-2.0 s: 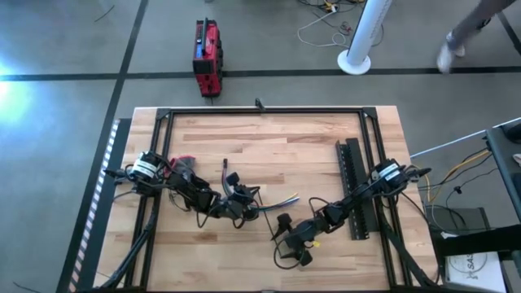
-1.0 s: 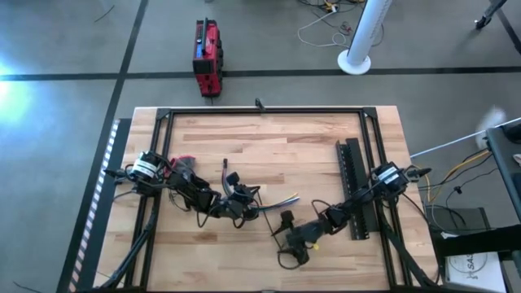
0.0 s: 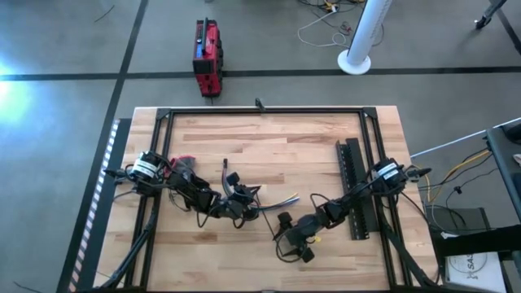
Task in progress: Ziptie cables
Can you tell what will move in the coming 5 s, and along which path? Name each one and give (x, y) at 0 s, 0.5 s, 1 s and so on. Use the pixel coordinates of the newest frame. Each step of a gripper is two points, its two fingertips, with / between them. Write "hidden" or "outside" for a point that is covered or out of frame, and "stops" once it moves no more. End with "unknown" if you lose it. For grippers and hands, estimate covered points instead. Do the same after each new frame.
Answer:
left gripper: (261, 186)/(256, 194) (261, 186)/(256, 194) (261, 186)/(257, 192) (269, 187)/(263, 194) (261, 185)/(260, 188) (265, 185)/(264, 186) (265, 182)/(264, 184) (263, 180)/(262, 181) stops
right gripper: (272, 240)/(281, 257) (274, 242)/(282, 257) (274, 241)/(282, 257) (275, 243)/(282, 257) (272, 239)/(280, 257) (271, 229)/(279, 247) (267, 230)/(274, 247) (263, 233)/(269, 249) (260, 233)/(266, 250) (260, 231)/(266, 251) (262, 234)/(269, 254)

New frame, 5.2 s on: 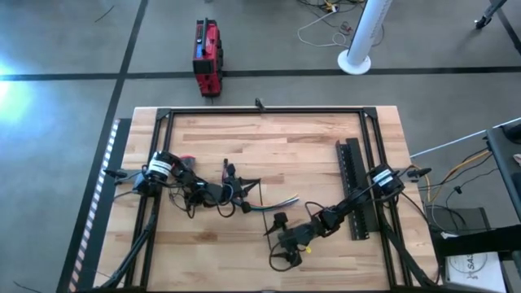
black zip tie: (264, 213) (264, 213) (263, 213) (263, 213) (262, 209) (261, 203) (260, 202) stops
right gripper: (263, 235)/(270, 256) (264, 234)/(270, 255) (263, 234)/(268, 250) (263, 234)/(267, 246) (262, 233)/(265, 244) (261, 232)/(264, 242) (260, 231)/(264, 242) (259, 225)/(264, 241) (259, 221)/(264, 240) (258, 221)/(263, 239) (259, 221)/(262, 233)

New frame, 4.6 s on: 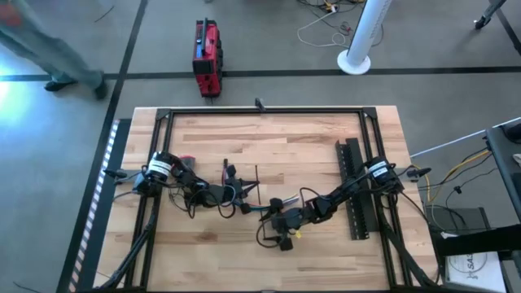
left gripper: (260, 181)/(259, 183) (260, 181)/(259, 183) (260, 181)/(259, 183) (261, 180)/(260, 182) (261, 179)/(260, 182) (261, 177)/(260, 179) (255, 201)/(254, 204) (262, 221)/(261, 226) (269, 230)/(267, 236) (268, 227)/(266, 234) (268, 225)/(267, 230)

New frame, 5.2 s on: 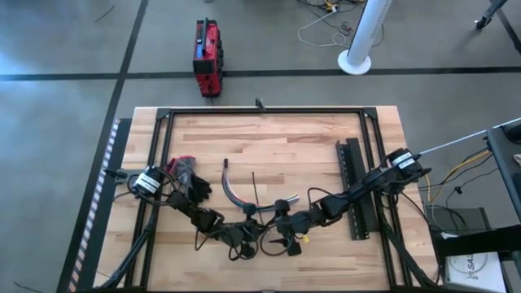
left gripper: (268, 225)/(267, 228) (270, 222)/(270, 225) (270, 223)/(270, 225) (270, 223)/(270, 225) (268, 222)/(268, 225) (256, 209)/(256, 216) (240, 191)/(243, 202) (244, 183)/(247, 193) (248, 178)/(250, 188) (250, 180)/(251, 187) (252, 182)/(253, 187)
right gripper: (265, 225)/(269, 241) (271, 225)/(274, 239) (269, 224)/(271, 234) (267, 223)/(269, 228) (265, 222)/(267, 225) stops

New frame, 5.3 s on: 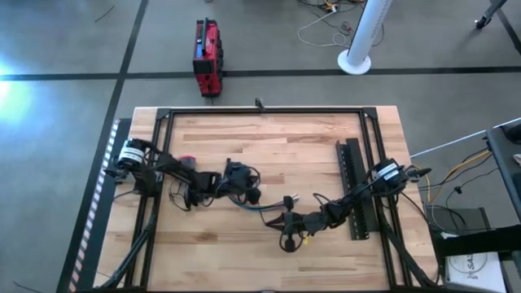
left gripper: (253, 183)/(254, 186) (260, 198)/(259, 200) (265, 206)/(264, 209) (266, 209)/(265, 211) (265, 209)/(264, 212) (263, 209)/(262, 211) (261, 209)/(261, 211) stops
right gripper: (265, 224)/(265, 225) (265, 221)/(265, 224) (264, 217)/(265, 223) (263, 214)/(265, 223) (262, 214)/(265, 223) (261, 214)/(263, 222) (260, 214)/(262, 219) (259, 213)/(261, 217) (258, 212)/(260, 215) (257, 211)/(261, 221) (260, 209)/(266, 217)

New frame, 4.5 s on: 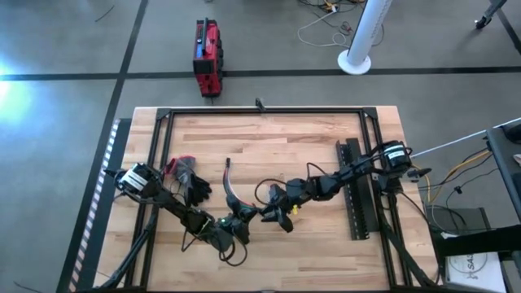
right gripper: (257, 211)/(261, 221) (260, 209)/(266, 217) (258, 203)/(255, 215) (260, 202)/(256, 211) (259, 202)/(257, 209) (256, 203)/(256, 208) stops

